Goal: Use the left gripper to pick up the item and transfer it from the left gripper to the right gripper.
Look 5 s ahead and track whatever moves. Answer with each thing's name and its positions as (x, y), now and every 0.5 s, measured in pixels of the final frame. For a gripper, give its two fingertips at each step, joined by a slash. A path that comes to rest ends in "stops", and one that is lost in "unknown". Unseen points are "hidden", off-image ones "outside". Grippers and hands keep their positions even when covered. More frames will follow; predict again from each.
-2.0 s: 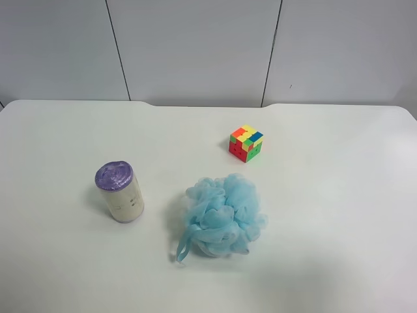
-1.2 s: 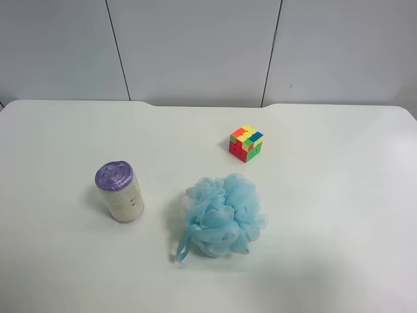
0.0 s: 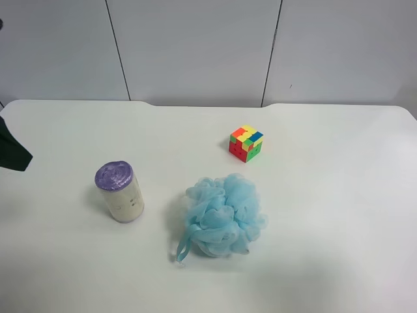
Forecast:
cream and purple garbage bag roll: (120, 192) (120, 192) (120, 192) (120, 192) (120, 192) (120, 192) (120, 192) (122, 193) (123, 193) (123, 179) (119, 156)
left gripper: (29, 164)/(0, 151) (81, 165)/(29, 151) (116, 170)/(64, 154) (136, 183)/(85, 166) (143, 193)/(92, 174) (146, 198)/(96, 179) (147, 199)/(98, 181) (142, 197)/(103, 183) (139, 196)/(106, 184) (139, 181)/(107, 169) (137, 153)/(104, 149)

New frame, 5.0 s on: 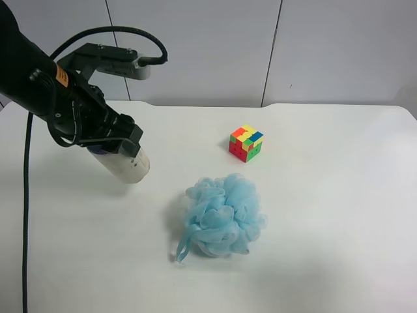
cream and purple garbage bag roll: (119, 156) (145, 151) (173, 143) (187, 144) (192, 150) (197, 157) (197, 157) (197, 157) (198, 160) (199, 165) (203, 163)
left gripper: (137, 153)/(104, 149) (161, 141)/(130, 146) (187, 127)/(155, 142) (201, 125)/(168, 143) (206, 132)/(172, 147) (210, 139)/(176, 151) (210, 139)/(176, 151) (210, 139)/(176, 151) (211, 142)/(177, 154) (213, 146)/(178, 160) (216, 142)/(181, 159)
right gripper: outside outside outside outside outside outside outside (353, 156)/(399, 108) (274, 164)/(304, 85) (225, 189)/(253, 113) (214, 201)/(240, 131)

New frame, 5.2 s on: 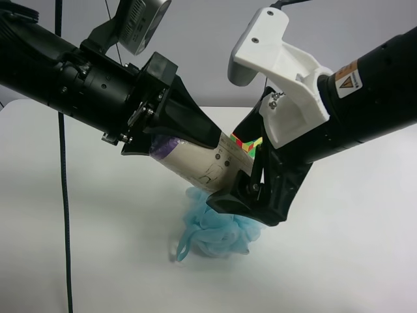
left gripper: (218, 140)/(182, 158) (218, 143)/(181, 161) (221, 140)/(183, 160) (223, 134)/(184, 156) (225, 132)/(183, 156) (231, 124)/(179, 155) (229, 126)/(177, 156) (218, 132)/(170, 160) (153, 109)/(123, 146) (103, 91)/(82, 125) outside
right gripper: (211, 205)/(237, 137) (207, 206)/(234, 139) (206, 205)/(231, 141) (212, 194)/(225, 153) (213, 195)/(227, 154) (216, 198)/(230, 156) stops

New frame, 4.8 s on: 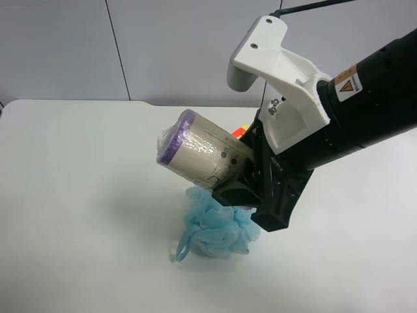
cream and purple garbage bag roll: (210, 160) (209, 158) (208, 156) (208, 156) (208, 156) (208, 155) (211, 152) (236, 137) (302, 111) (328, 129) (319, 166)
right gripper: (216, 198)/(230, 156) (215, 197)/(229, 155) (214, 194)/(228, 152) (214, 194)/(228, 152) (214, 194)/(228, 152) (214, 194)/(229, 152) (214, 191)/(234, 151) (234, 173)/(258, 137) (290, 139)/(317, 110) (318, 149)/(342, 125) (312, 182)/(332, 161)

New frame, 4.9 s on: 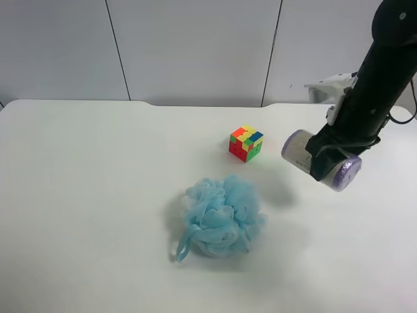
cream and purple garbage bag roll: (321, 160) (313, 181) (308, 189) (308, 193) (307, 197) stops
right gripper: (314, 177)/(334, 155) (307, 196)/(325, 175) (302, 203)/(322, 184) (300, 205)/(329, 187) (298, 206)/(336, 189) (302, 183)/(347, 167) (330, 118)/(387, 103) (379, 147)/(414, 134) outside outside outside

